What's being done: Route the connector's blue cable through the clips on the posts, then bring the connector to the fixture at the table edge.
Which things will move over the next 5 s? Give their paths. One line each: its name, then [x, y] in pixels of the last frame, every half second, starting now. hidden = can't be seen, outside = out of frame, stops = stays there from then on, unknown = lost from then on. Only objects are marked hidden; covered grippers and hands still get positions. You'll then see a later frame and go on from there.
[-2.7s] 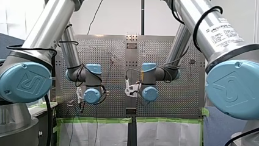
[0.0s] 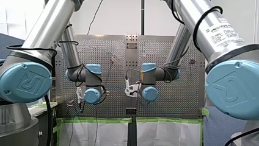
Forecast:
robot's left gripper: [102, 89] [102, 89] [102, 89] [102, 89] [102, 89] [102, 89] [102, 89] [102, 87] [102, 87] [102, 87] [107, 88]
robot's right gripper: [139, 86] [139, 86] [139, 86] [139, 86] [139, 86] [139, 86] [139, 86] [139, 86] [139, 88] [141, 101] [140, 101]

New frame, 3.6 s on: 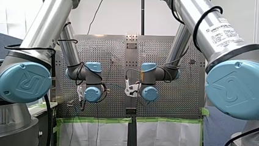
blue cable with connector: [108, 90] [107, 91] [106, 93] [107, 93] [106, 88] [105, 83] [104, 78] stops
robot's left gripper: [102, 87] [102, 87] [102, 87] [108, 87] [104, 82] [103, 73] [100, 60] [98, 61] [98, 62] stops
robot's right gripper: [139, 86] [140, 91] [141, 101] [139, 100] [136, 89] [136, 73] [139, 63] [142, 60] [140, 63] [141, 62] [141, 65]

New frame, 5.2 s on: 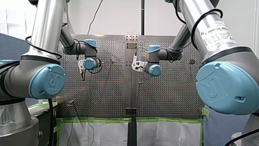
blue cable with connector: [103, 77] [103, 77] [103, 76] [104, 76] [105, 76] [106, 75] stops
robot's left gripper: [99, 63] [98, 63] [99, 62] [101, 64] [102, 61] [102, 62] [102, 62] [100, 63] [101, 65] [100, 63] [105, 61]
robot's right gripper: [140, 64] [140, 63] [140, 62] [143, 62] [145, 61] [147, 60] [149, 60] [149, 60] stops

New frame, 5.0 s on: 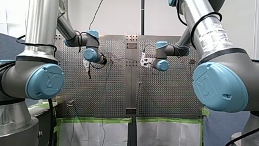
robot's left gripper: [105, 61] [107, 61] [107, 61] [107, 61] [109, 59] [107, 61] [107, 61] [108, 60] [108, 60] [113, 58] [118, 60]

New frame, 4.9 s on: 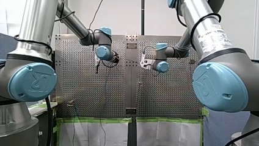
robot's left gripper: [117, 59] [121, 59] [117, 62] [117, 61] [118, 61] [119, 60] [119, 60] [121, 62] [123, 70] [123, 73] [124, 73]
robot's right gripper: [148, 63] [148, 63] [148, 63] [148, 64] [147, 64] [147, 64] [147, 64] [147, 66] [151, 72] [152, 75] [152, 77]

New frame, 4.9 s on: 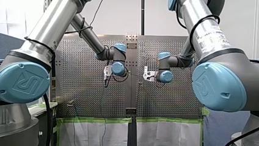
robot's left gripper: [124, 73] [126, 78] [126, 81] [127, 81] [128, 83] [130, 83] stops
robot's right gripper: [152, 76] [154, 80] [157, 87] [157, 85] [160, 85] [162, 85] [162, 85] [162, 85] [162, 85] [164, 85] [165, 84]

